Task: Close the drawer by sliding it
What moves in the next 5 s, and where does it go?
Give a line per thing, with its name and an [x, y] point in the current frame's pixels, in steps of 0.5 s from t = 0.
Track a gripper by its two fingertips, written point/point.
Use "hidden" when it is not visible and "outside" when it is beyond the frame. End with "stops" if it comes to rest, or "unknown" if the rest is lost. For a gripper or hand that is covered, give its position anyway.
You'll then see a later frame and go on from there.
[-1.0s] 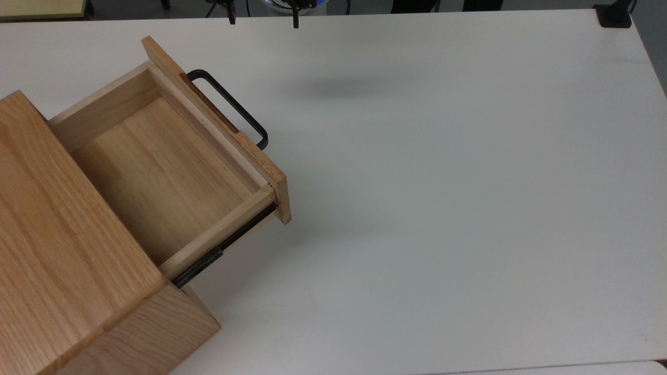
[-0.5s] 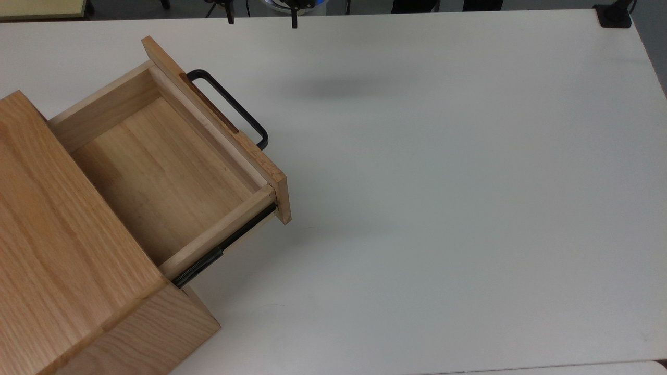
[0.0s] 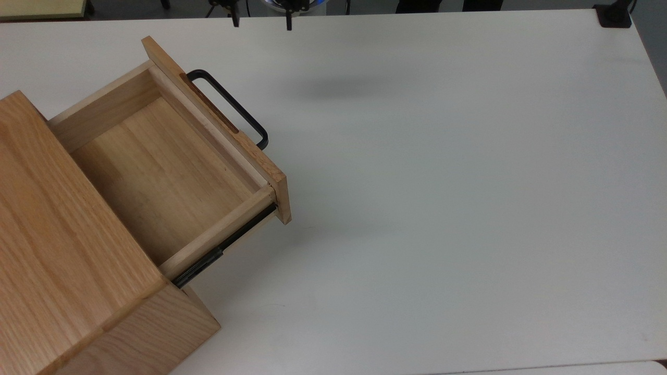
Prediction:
wooden drawer with black handle: [167, 165] [167, 165] [167, 165] [167, 165] [167, 165] [165, 166] [161, 169] [137, 185] [91, 218] [59, 240] [54, 244]
gripper: [239, 23]/[289, 27] [264, 30]/[267, 30] [276, 31]/[278, 31] [287, 62]/[289, 62] [287, 106]/[289, 108] [271, 126]/[273, 127] [251, 139]/[252, 141] [216, 141]/[217, 142] [168, 167]/[169, 169] [131, 181]/[132, 183] [128, 185]/[129, 186]

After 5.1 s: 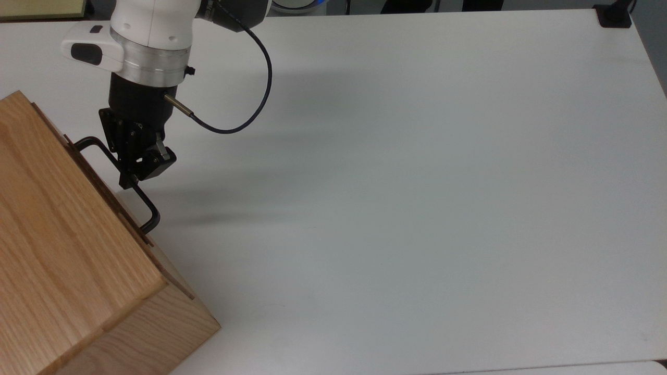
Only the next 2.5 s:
gripper: [128, 186]/[129, 187] [127, 192]/[129, 194] [148, 197]/[149, 198] [226, 159]/[228, 160] [265, 63]/[267, 63] [260, 28]/[275, 29]

